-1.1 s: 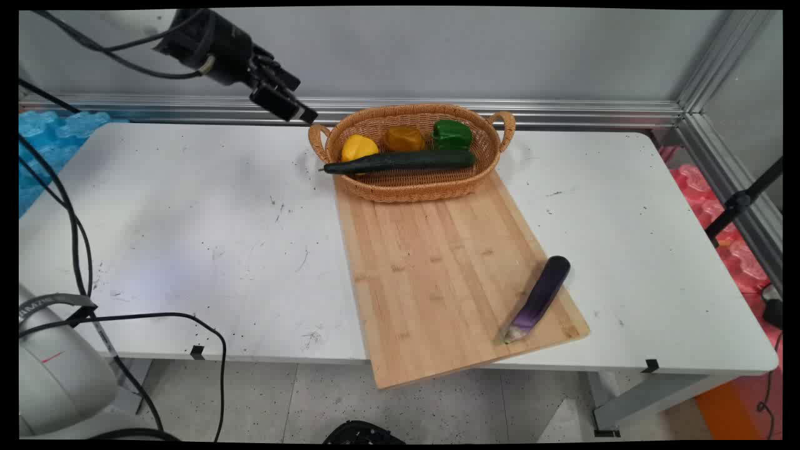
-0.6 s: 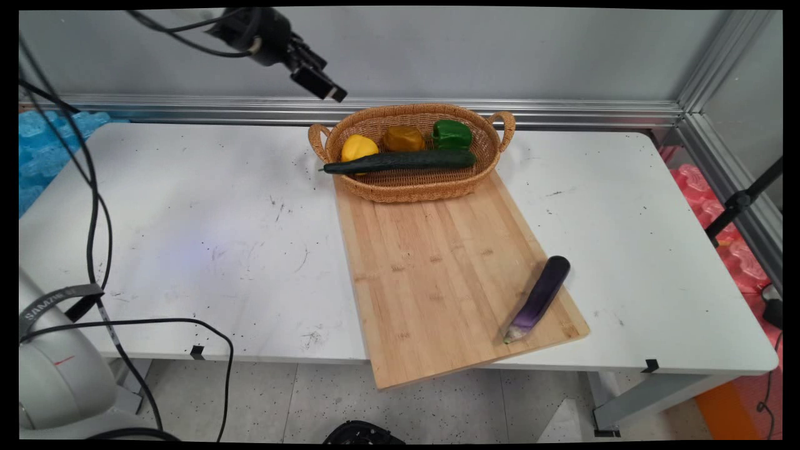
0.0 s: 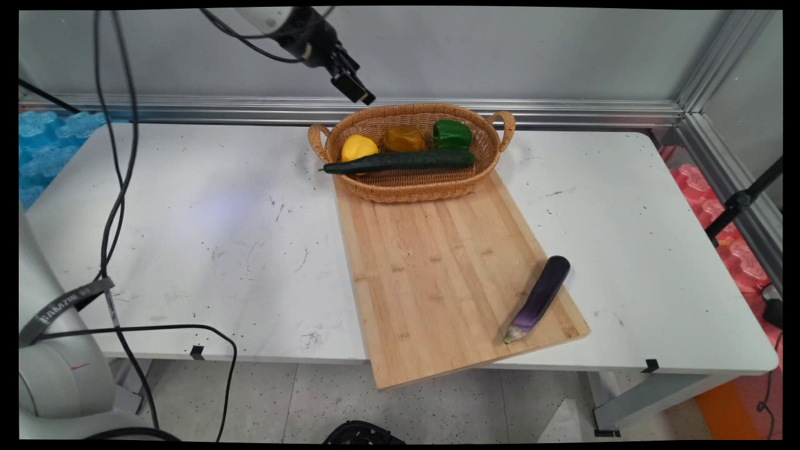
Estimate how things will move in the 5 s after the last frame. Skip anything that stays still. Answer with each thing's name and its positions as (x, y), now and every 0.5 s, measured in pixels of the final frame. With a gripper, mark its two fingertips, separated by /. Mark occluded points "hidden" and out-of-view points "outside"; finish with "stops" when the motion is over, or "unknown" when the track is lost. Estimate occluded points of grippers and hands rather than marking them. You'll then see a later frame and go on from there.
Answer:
orange bell pepper: (404, 140) (404, 140) (404, 140) (404, 140) (406, 137) (403, 117) (402, 110) (402, 108) (408, 136) (415, 189) (425, 229)
black robot gripper: (368, 104)/(372, 96) (384, 125)/(388, 117) (394, 140)/(397, 128) (400, 151)/(403, 135) (405, 147)/(405, 133) (408, 127)/(407, 113) (409, 121)/(407, 107) (410, 120)/(409, 104) (416, 149)/(414, 130) (426, 201)/(423, 181) (432, 242)/(431, 222)

